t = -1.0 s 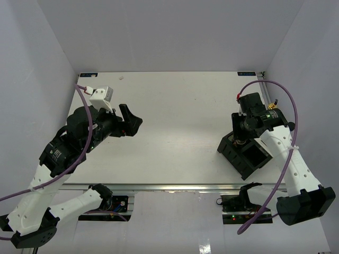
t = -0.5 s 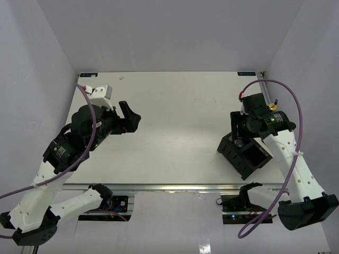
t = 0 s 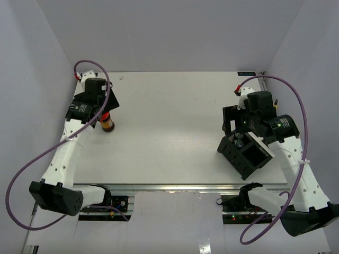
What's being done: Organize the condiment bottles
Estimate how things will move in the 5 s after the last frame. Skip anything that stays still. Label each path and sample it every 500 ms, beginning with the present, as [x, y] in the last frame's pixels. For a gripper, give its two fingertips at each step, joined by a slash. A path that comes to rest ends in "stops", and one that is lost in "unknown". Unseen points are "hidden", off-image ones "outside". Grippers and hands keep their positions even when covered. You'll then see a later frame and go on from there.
red-lidded sauce jar: [106, 122] [106, 122] [106, 122] [106, 122] [136, 132] [182, 146] [186, 144] [188, 144] stops
robot's left gripper: [95, 110]/[113, 103] [97, 117]/[113, 110] [94, 119]/[109, 112] [98, 121]/[110, 116] [132, 123]/[145, 121] [173, 141]/[187, 146] [179, 141]/[194, 147] [183, 125]/[201, 130] [126, 117]/[143, 113] [119, 125]/[136, 121] [120, 126]/[137, 122]
robot's right gripper: [223, 128]/[241, 124] [218, 127]/[236, 120] [219, 126]/[237, 120] [219, 128]/[236, 121] [218, 127]/[235, 120] [218, 126]/[236, 120] [219, 128]/[236, 121] [221, 126]/[239, 120] [190, 134]/[204, 124] [182, 140]/[196, 130] [182, 145]/[192, 138]

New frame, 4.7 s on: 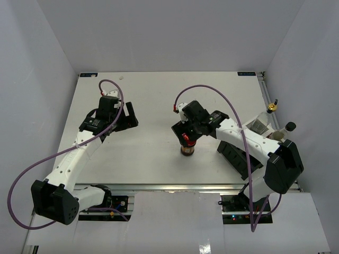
red-lidded sauce jar: [188, 144] [192, 144] [203, 129] [236, 128] [256, 140] [259, 151] [257, 154] [256, 156] [253, 154] stops
robot's left gripper: [120, 126]/[137, 122] [121, 126]/[138, 122] [121, 126]/[138, 122] [123, 126]/[140, 123] [125, 127]/[141, 123] [126, 129]/[142, 126] [126, 130]/[142, 126] [126, 130]/[142, 127] [125, 129]/[141, 126] [125, 129]/[141, 126] [130, 117]/[145, 116]
robot's right gripper: [181, 143]/[194, 133] [182, 144]/[194, 138] [197, 124]/[213, 124] [231, 120]/[247, 127] [252, 135]/[269, 144] [253, 143]/[269, 153] [252, 147]/[267, 156] [250, 150]/[264, 159] [249, 150]/[263, 160] [249, 145]/[264, 156] [232, 117]/[251, 123]

